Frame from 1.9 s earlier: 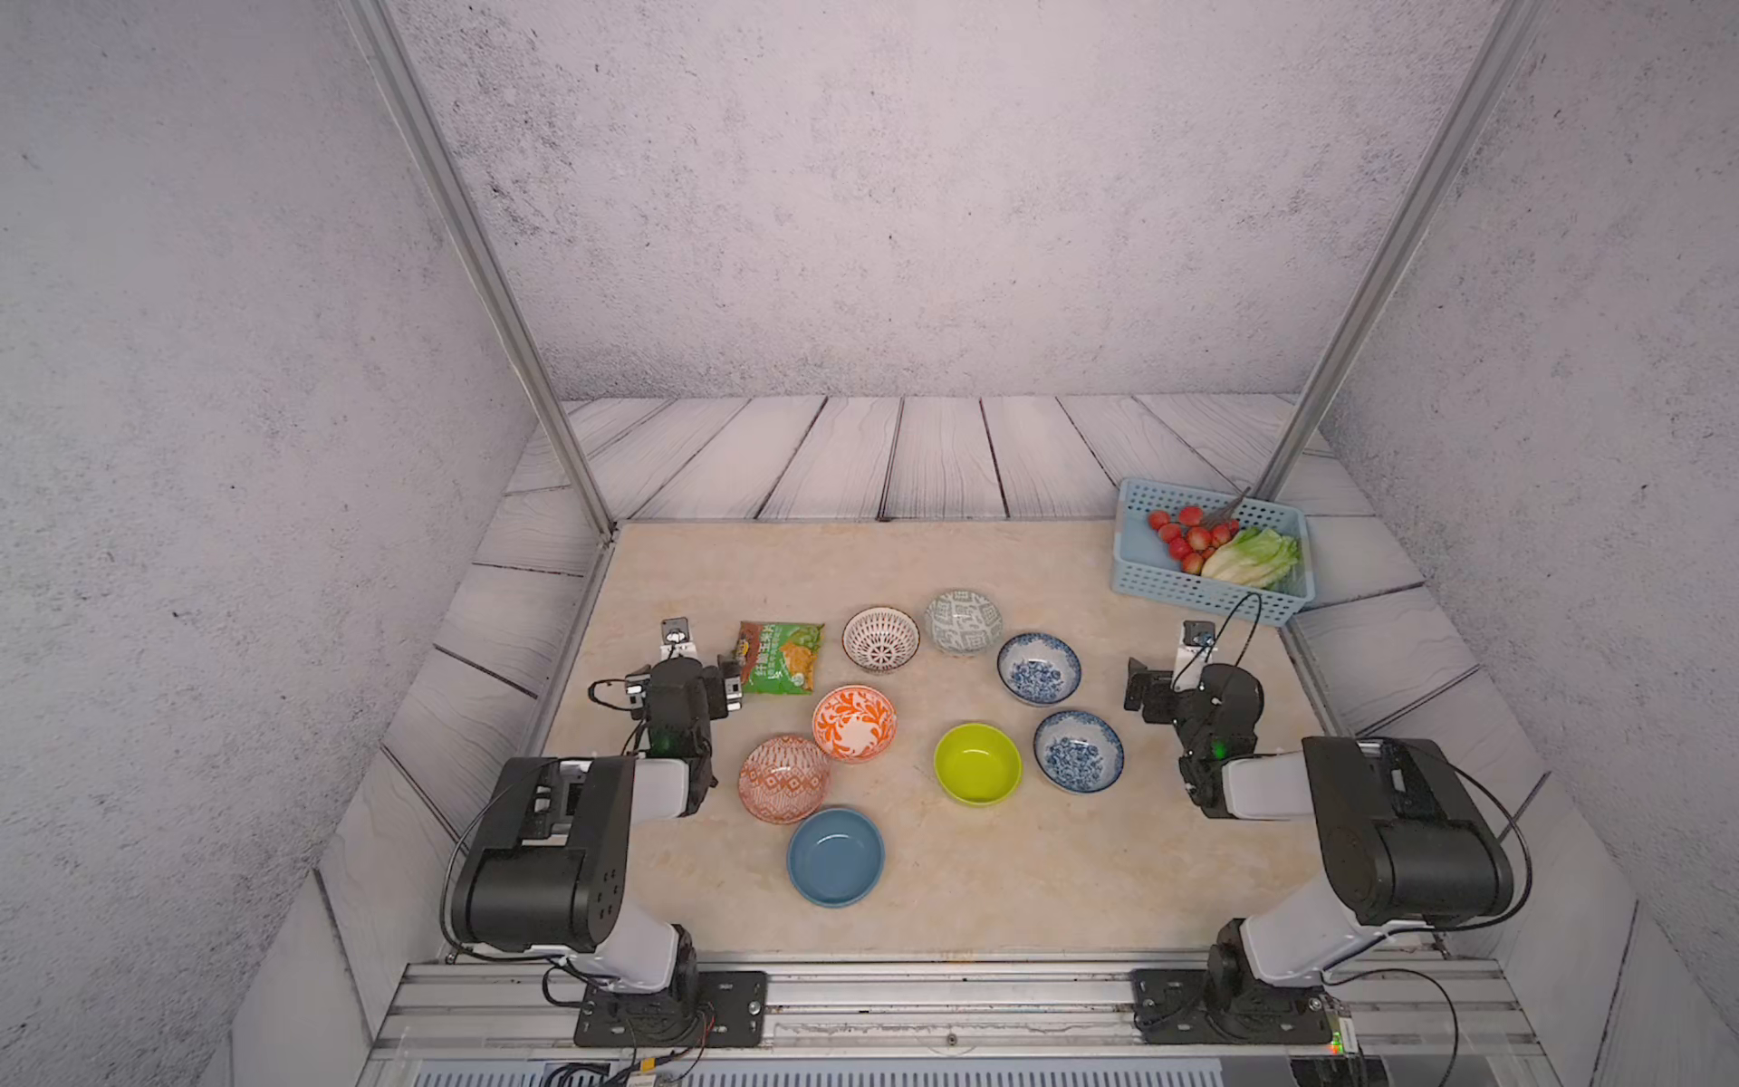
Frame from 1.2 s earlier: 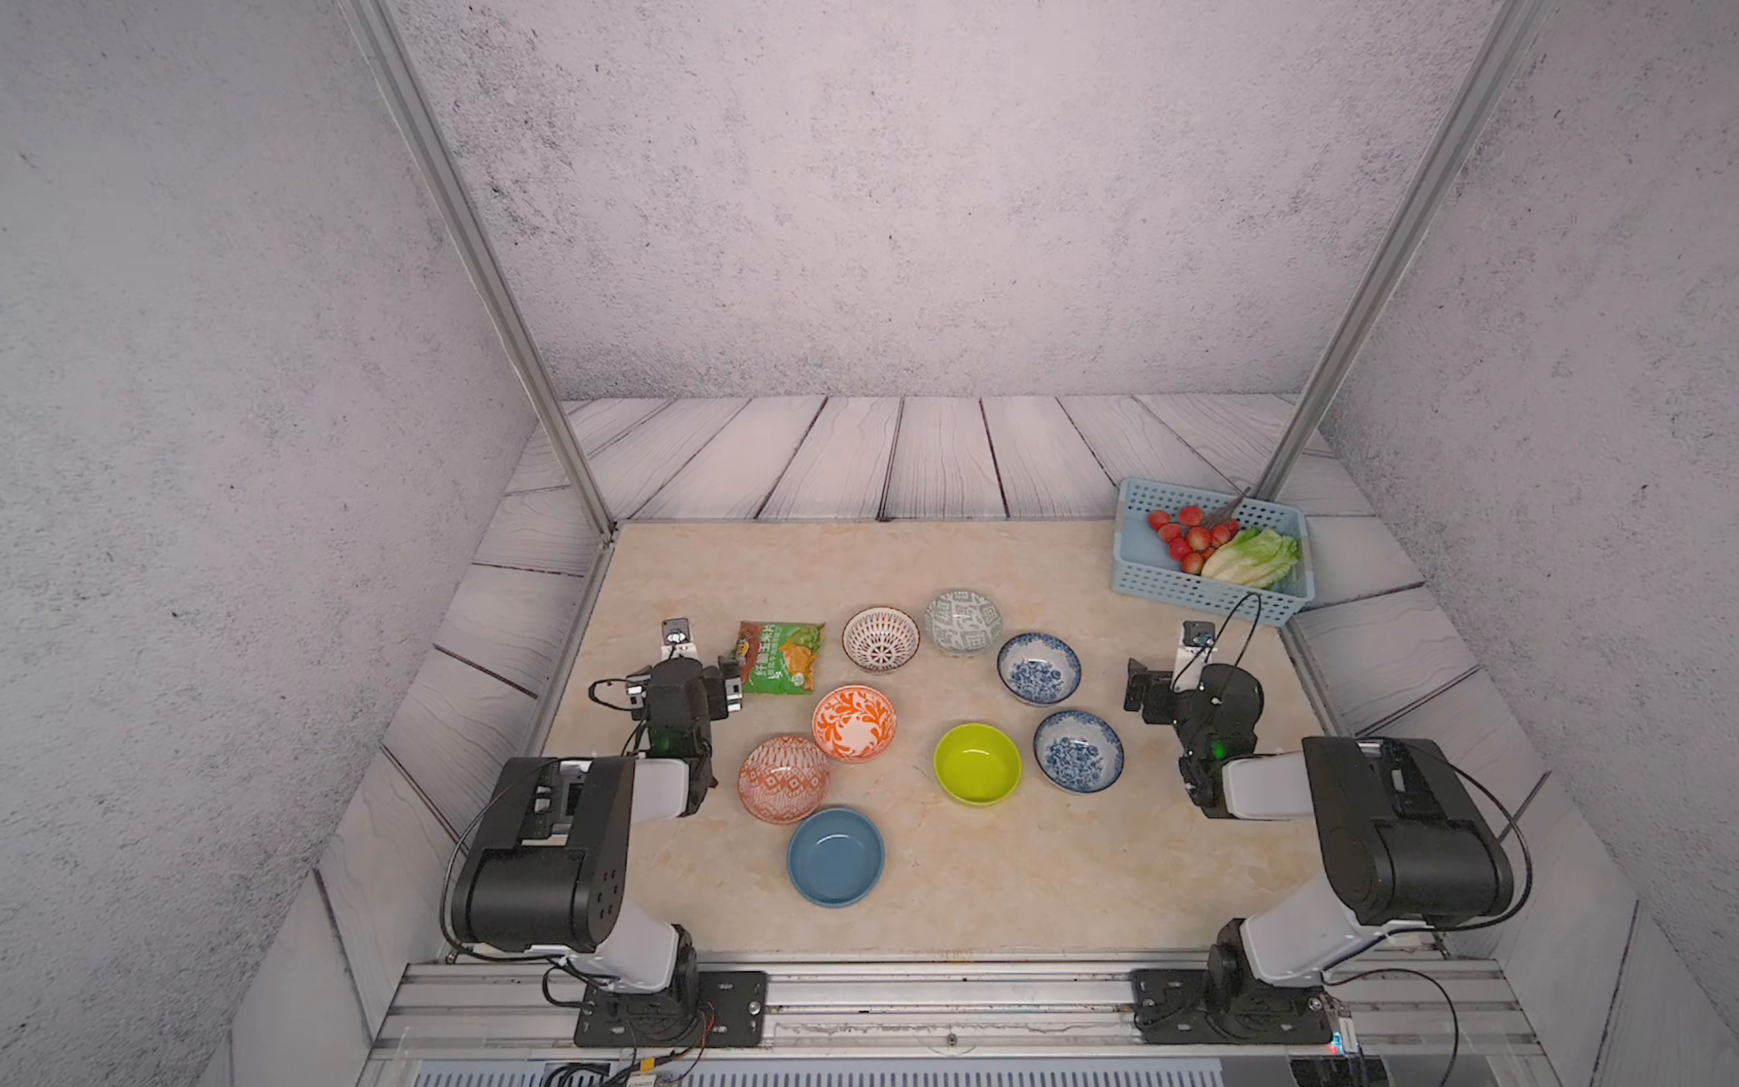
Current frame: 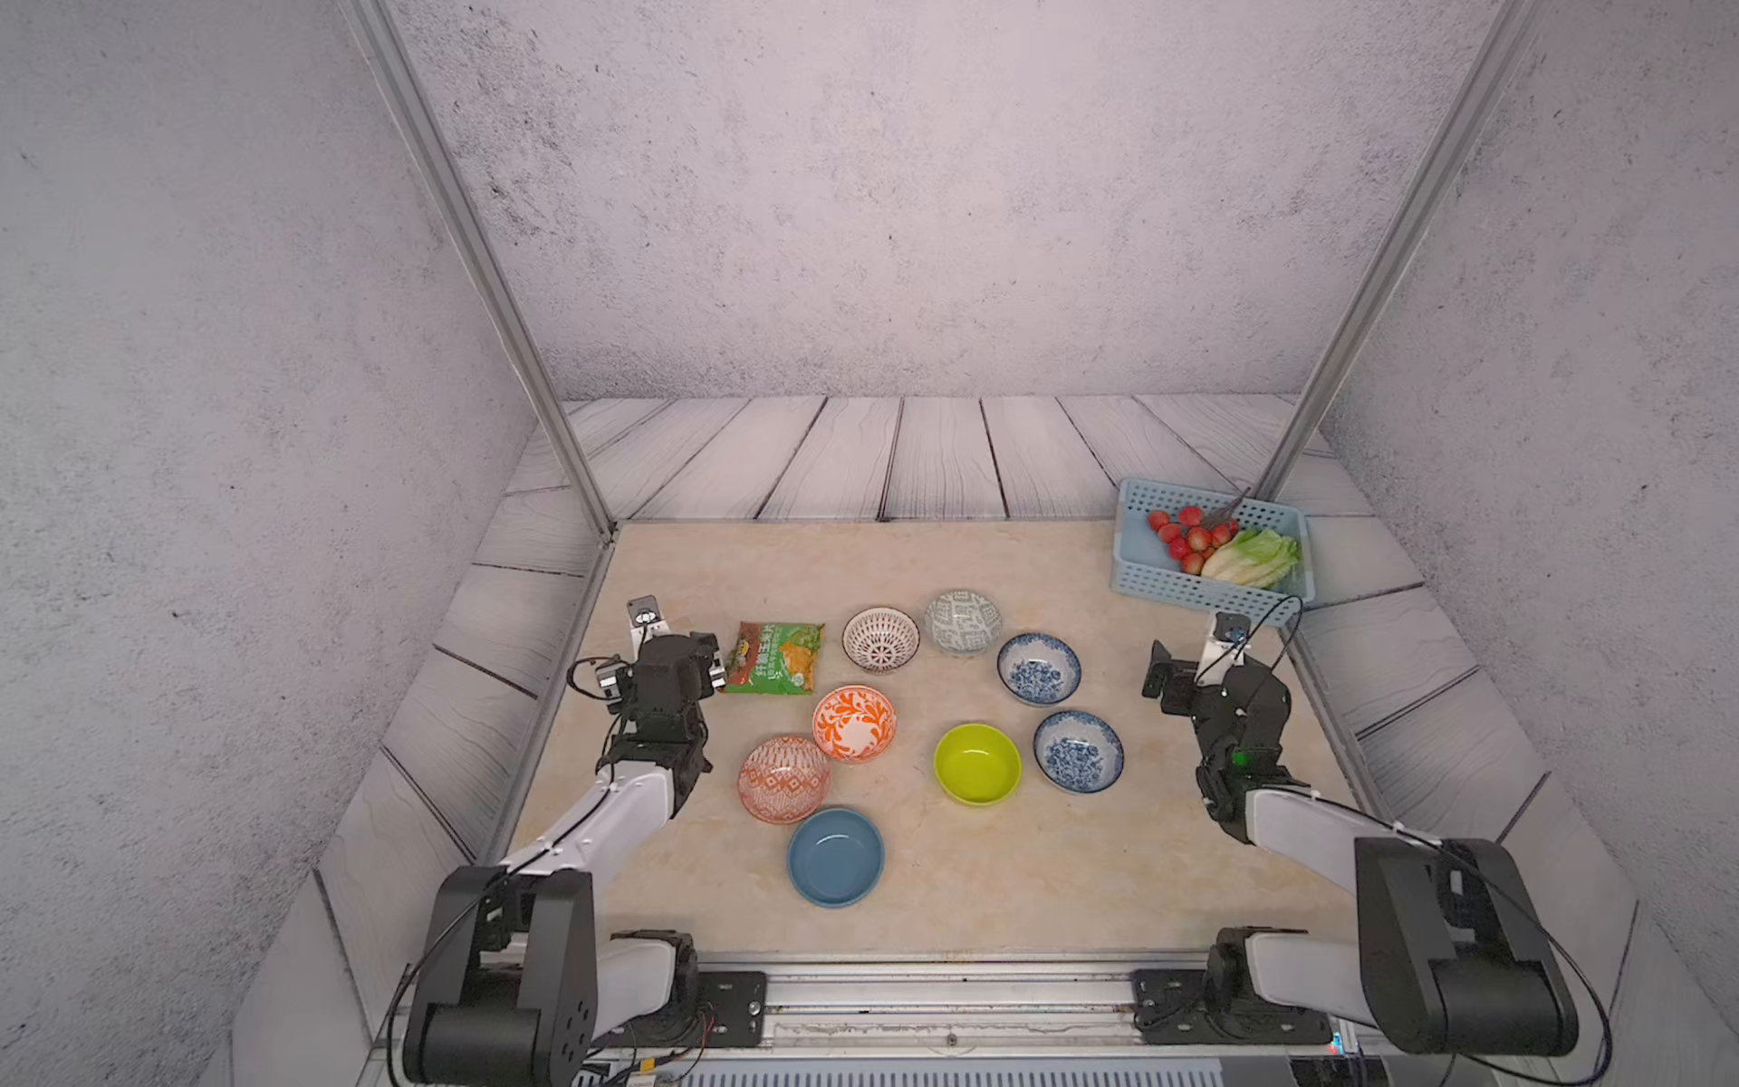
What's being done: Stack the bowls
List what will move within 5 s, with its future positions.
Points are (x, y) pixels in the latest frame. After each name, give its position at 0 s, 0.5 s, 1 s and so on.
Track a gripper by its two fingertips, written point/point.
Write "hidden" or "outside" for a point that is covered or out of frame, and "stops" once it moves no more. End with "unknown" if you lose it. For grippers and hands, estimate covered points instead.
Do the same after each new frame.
grey-green patterned bowl: (962, 620) (962, 620) (962, 620) (962, 620) (962, 620) (962, 620) (962, 620) (962, 617) (962, 609) (940, 576) (899, 598)
robot's left gripper: (619, 659)/(691, 637) (593, 644)/(672, 610) (641, 670)/(713, 636) (743, 664)/(810, 644) (769, 669)/(833, 646) (778, 667)/(840, 645) stops
robot's right gripper: (1157, 644)/(1229, 653) (1131, 572)/(1183, 601) (1035, 580)/(1085, 603) (990, 581)/(1030, 597) (980, 598)/(1004, 605) (981, 611)/(1003, 616) (984, 616)/(1000, 619) (987, 627)/(989, 627) (992, 617)/(995, 617) (967, 583)/(969, 583) (928, 601)/(931, 601)

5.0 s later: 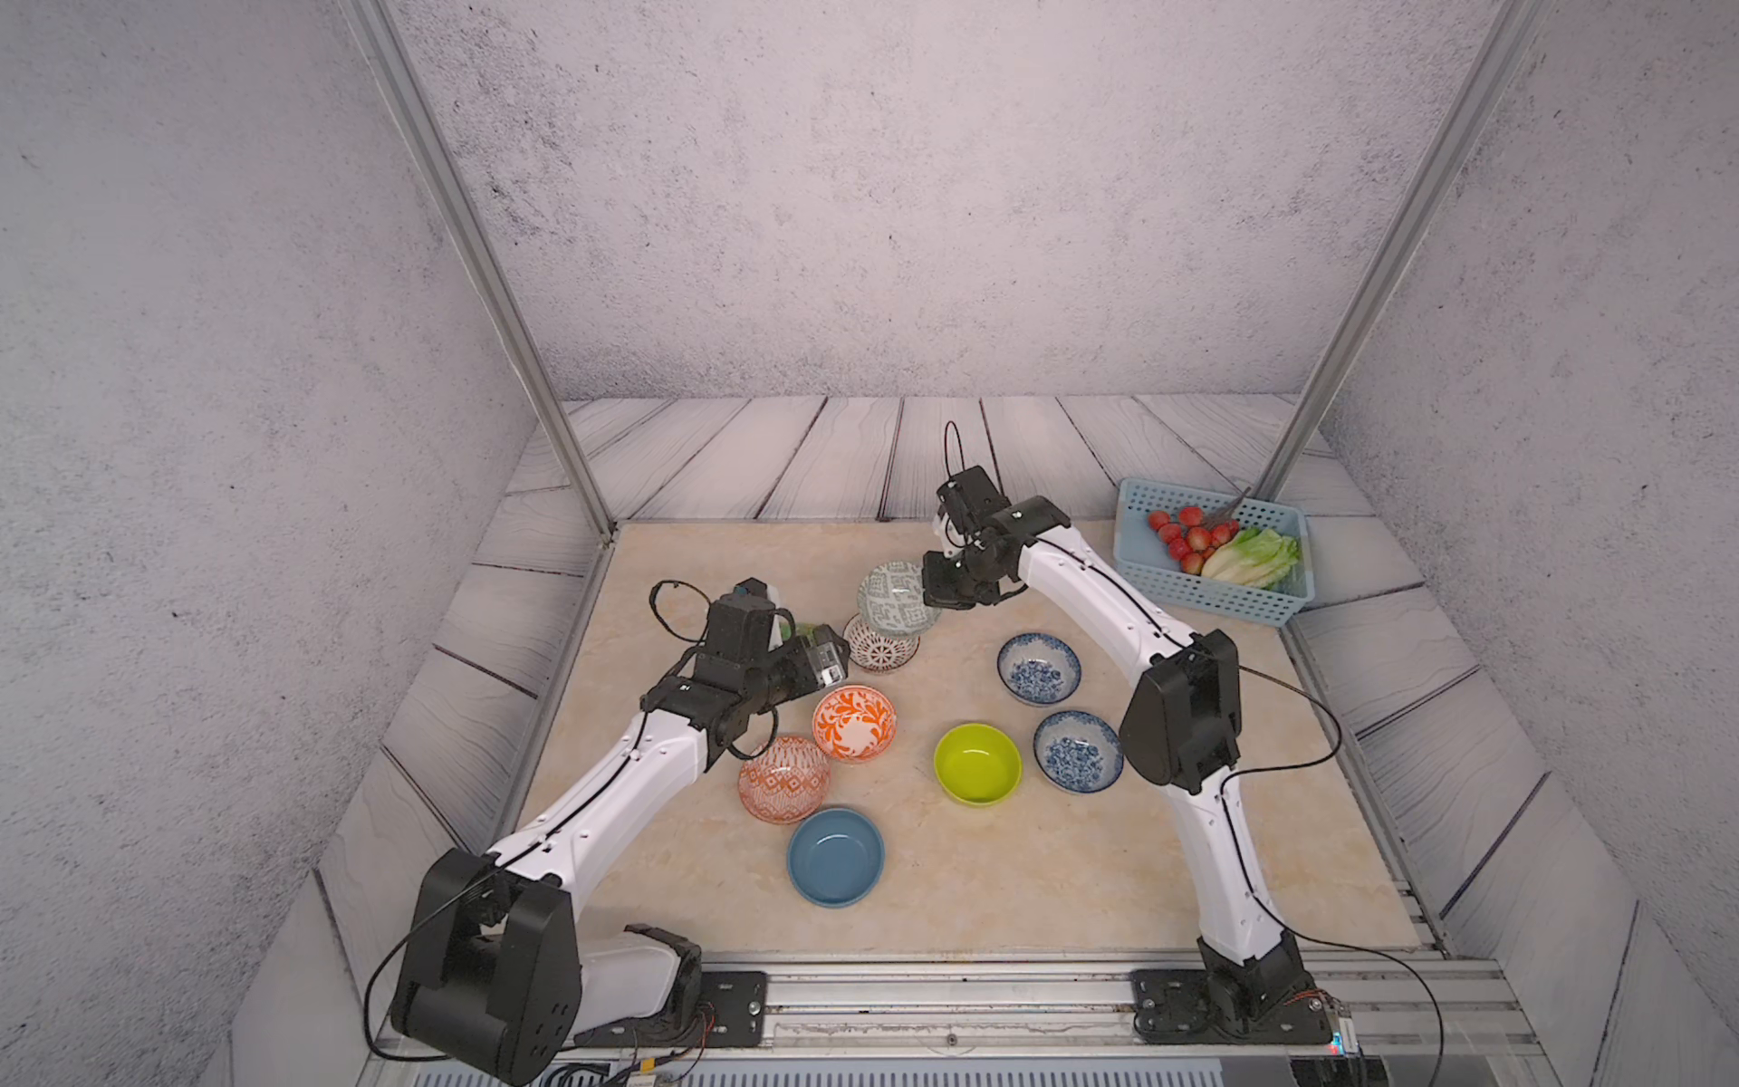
grey-green patterned bowl: (899, 598) (880, 617) (882, 622) stops
robot's right gripper: (928, 601)/(931, 601) (911, 621)/(913, 622) (908, 628)/(910, 628) (908, 627)/(911, 627) (909, 633)/(911, 633) (909, 632)/(914, 632) (901, 630)/(919, 631) (911, 630)/(913, 630) (909, 632)/(910, 632) (899, 628)/(925, 631) (984, 597)/(1026, 608)

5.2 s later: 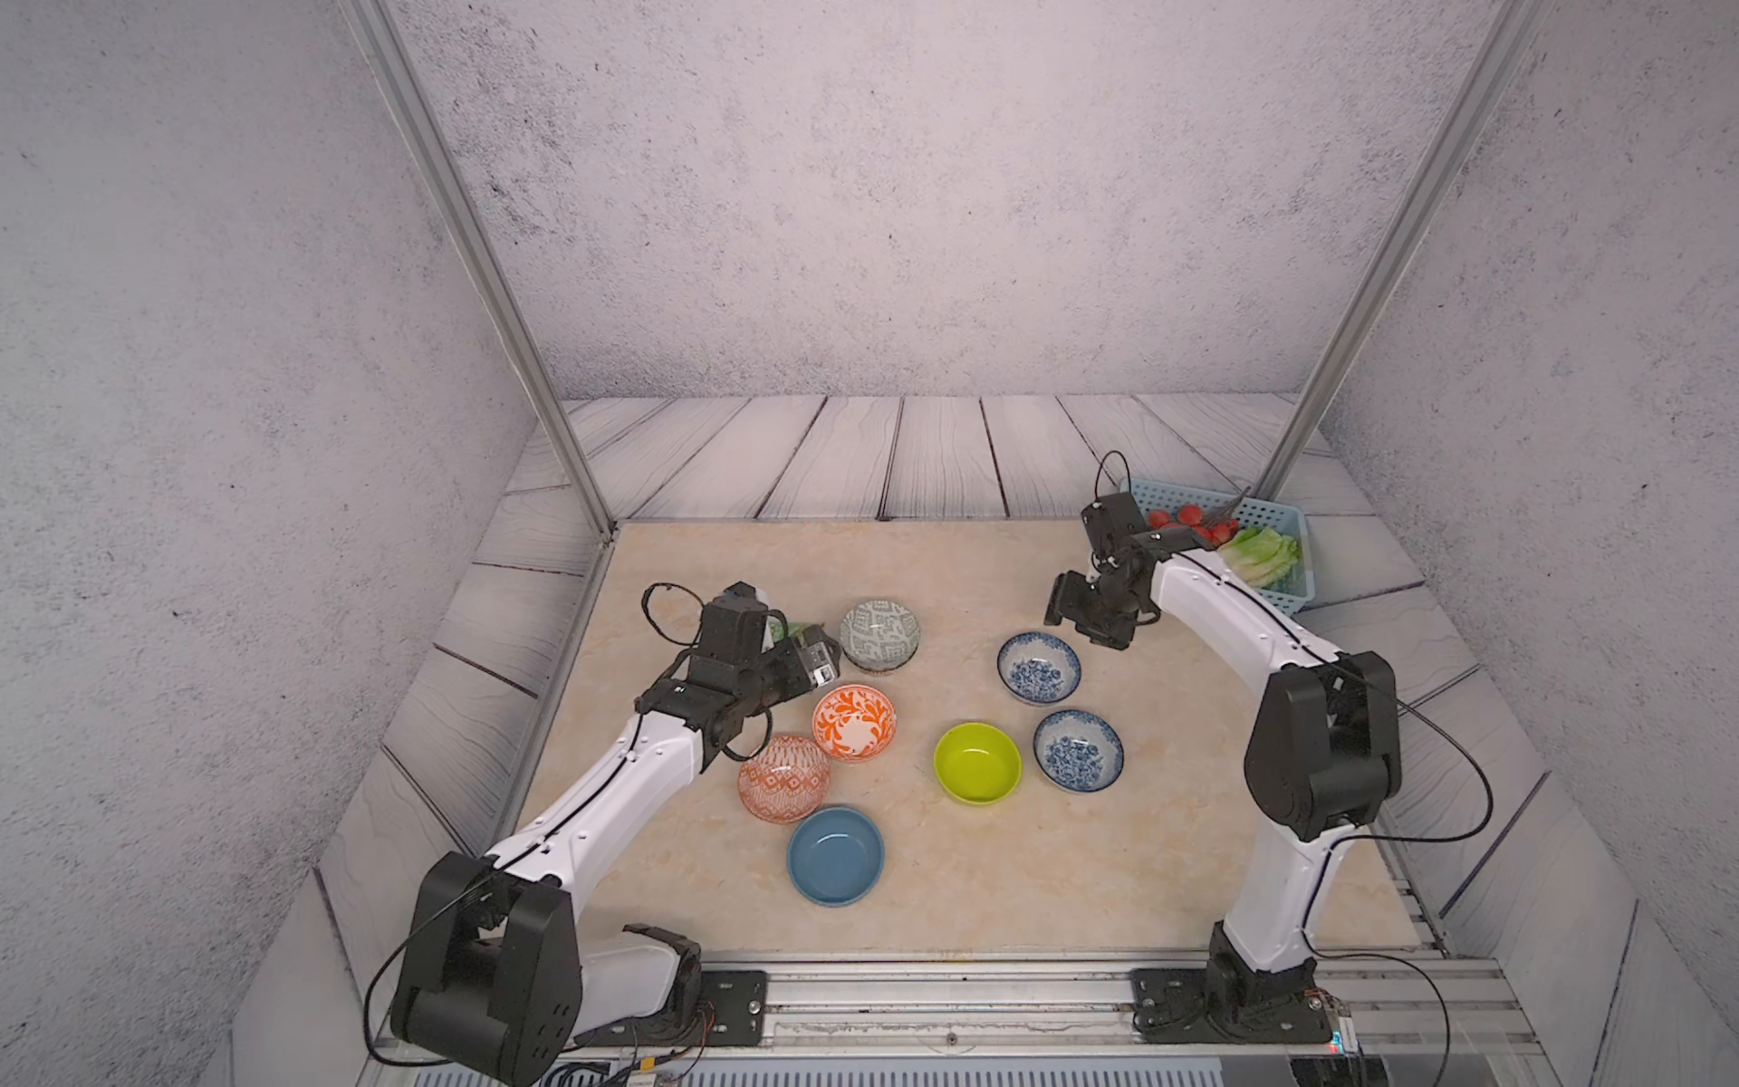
blue floral bowl: (1038, 666) (1038, 666) (1035, 666) (1015, 659) (982, 648) (965, 645) stops
robot's left gripper: (780, 675)/(837, 648) (780, 684)/(837, 657) (779, 684)/(837, 657) (777, 683)/(835, 655) (778, 678)/(834, 650) (777, 680)/(833, 650) (778, 680)/(834, 651) (780, 705)/(834, 676) stops
robot's right gripper: (1042, 622)/(1085, 639) (1053, 643)/(1086, 658) (1053, 658)/(1079, 669) (1052, 665)/(1053, 665) (1009, 661)/(1010, 661) (992, 647)/(994, 648) (981, 643)/(1022, 654) (1067, 703)/(1117, 719) (1098, 758)/(1139, 777) (1102, 768)/(1124, 779) (1104, 773)/(1115, 778)

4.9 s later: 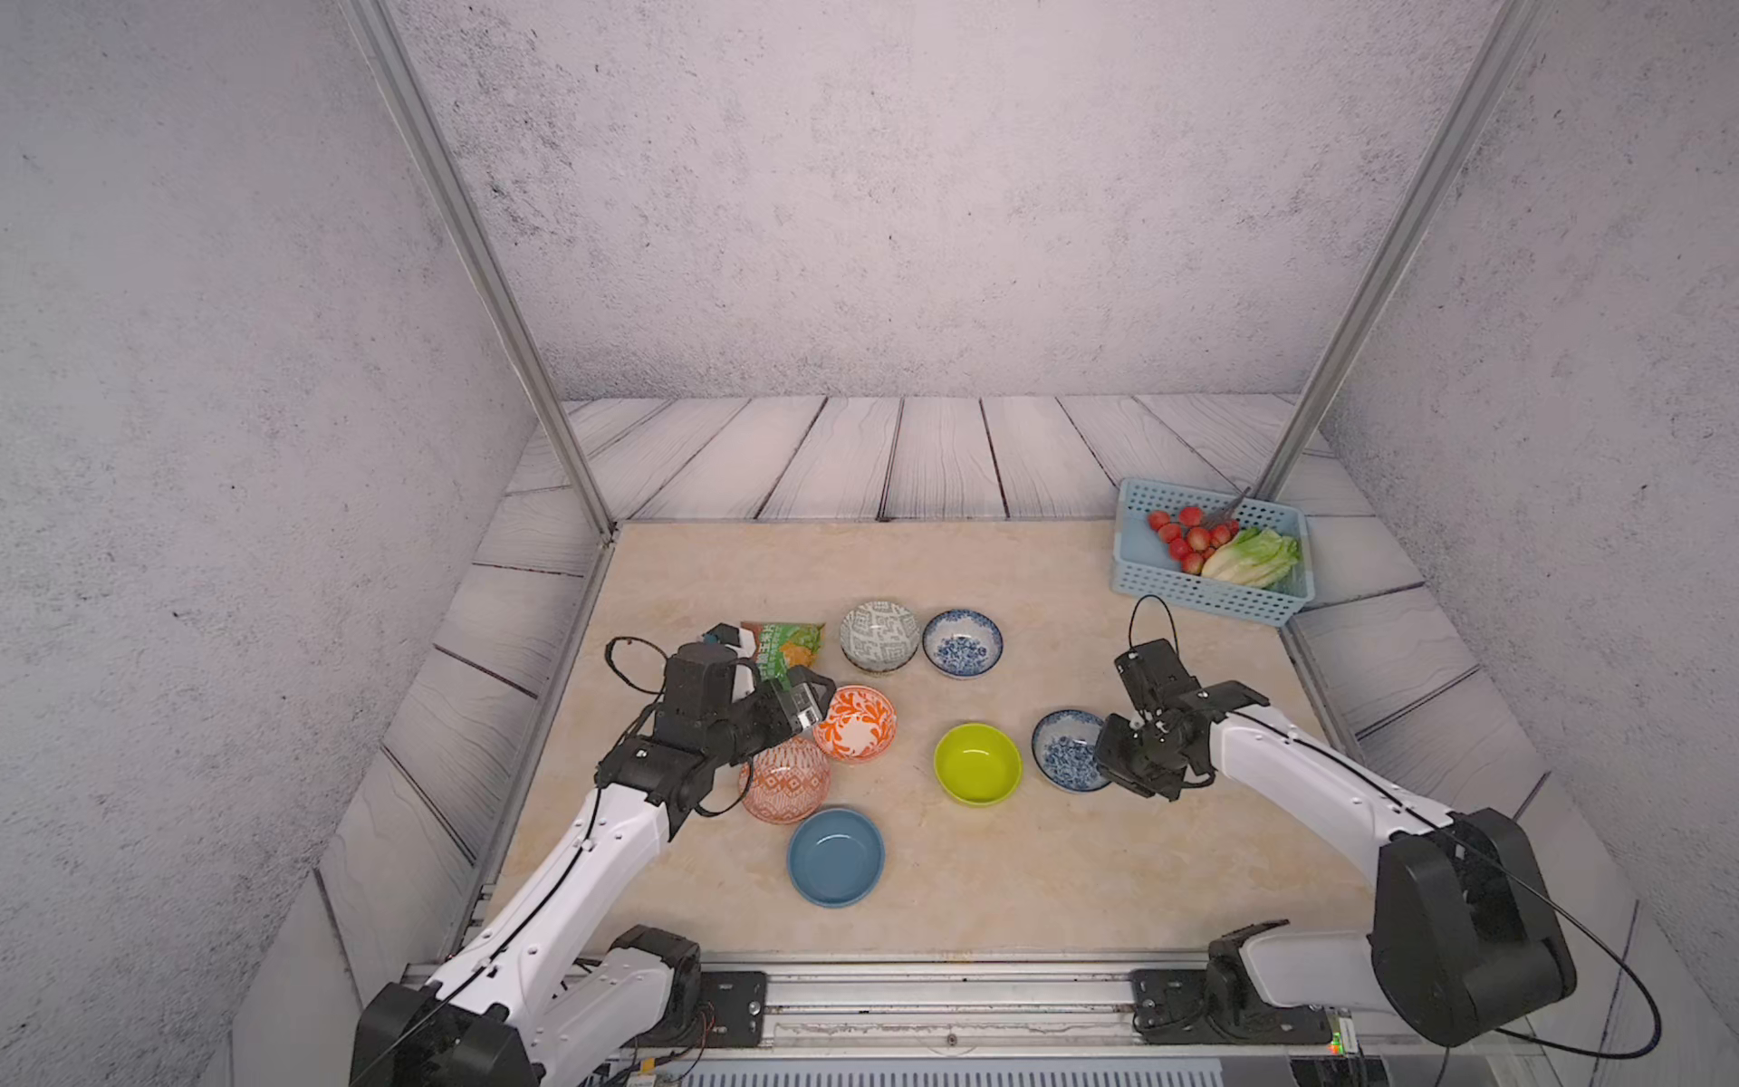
blue floral bowl: (1076, 750) (1069, 752) (1072, 727) (1054, 658) (1005, 617) (954, 628) stops
robot's right gripper: (1102, 772)/(1116, 779) (1108, 771)/(1110, 772) (1114, 745)/(1116, 746) (1093, 669)/(1095, 669) (1039, 628)/(1041, 629) (988, 630)/(990, 631) (992, 635)/(994, 635) stops

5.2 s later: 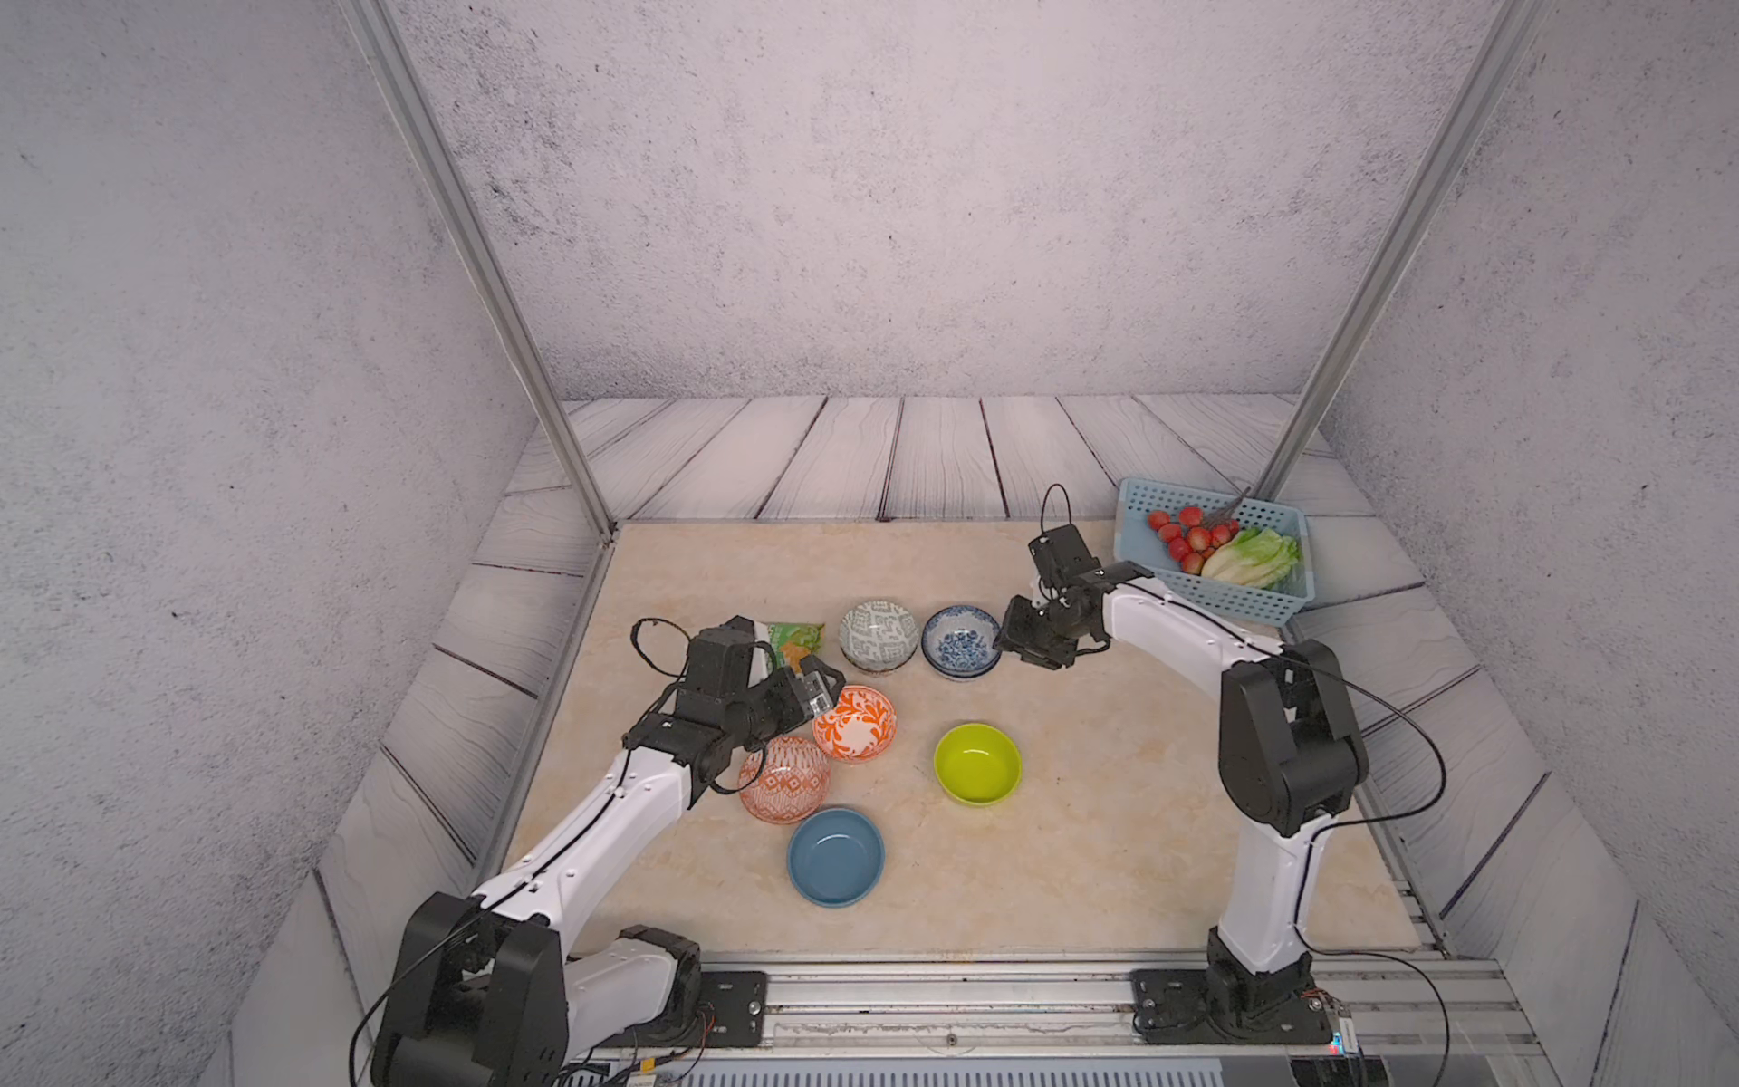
lime green bowl: (978, 764) (978, 764) (978, 764) (976, 755) (973, 744) (973, 733) stops
plain blue bowl: (834, 856) (834, 856) (834, 856) (834, 856) (834, 856) (834, 856) (834, 856) (834, 856) (834, 856) (842, 846) (882, 795)
robot's left gripper: (790, 708)/(842, 678) (787, 709)/(839, 678) (780, 709)/(832, 678) (778, 711)/(831, 680) (779, 713)/(832, 681) (780, 713)/(833, 682) (779, 717)/(832, 685) (764, 795)/(817, 769) (757, 879)/(803, 855) (783, 880)/(810, 868) (803, 877)/(808, 876)
robot's right gripper: (993, 643)/(1020, 655) (1014, 710)/(1046, 724) (1006, 769)/(1037, 781) (1008, 783)/(1013, 785) (1002, 749)/(1005, 750) (1007, 737)/(1009, 738) (989, 730)/(1027, 741) (974, 765)/(1016, 772) (982, 765)/(1020, 771) stops

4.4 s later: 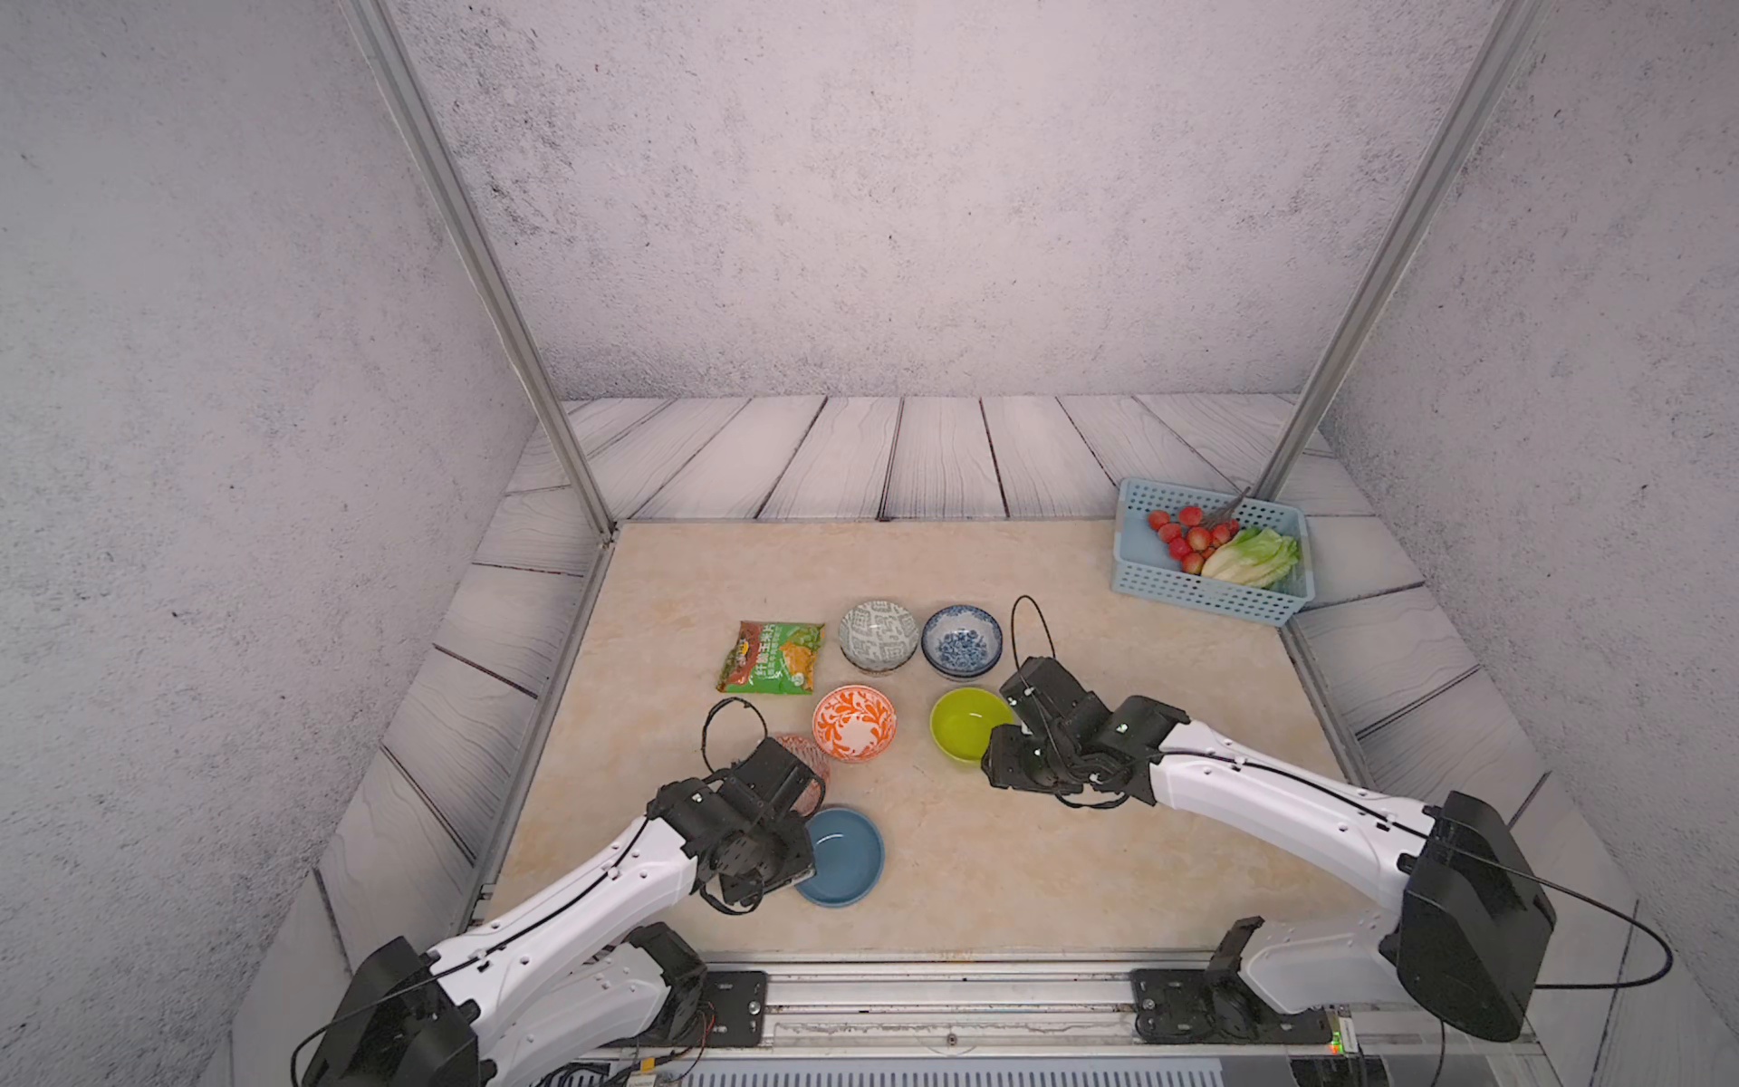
plain blue bowl: (834, 856) (874, 806) (914, 755) (949, 714) (967, 712) stops
robot's left gripper: (778, 881)/(810, 866) (800, 879)/(804, 877) (836, 804)/(840, 803) (911, 723)/(915, 722) (926, 720)/(931, 720) (929, 719)/(933, 719) (931, 722)/(935, 721) (929, 722)/(938, 720) (929, 721)/(939, 719) (932, 727)/(937, 726) (891, 708)/(943, 696)
robot's right gripper: (983, 763)/(1019, 768) (990, 761)/(1025, 766) (1030, 734)/(1074, 743) (1061, 725)/(1135, 749) stops

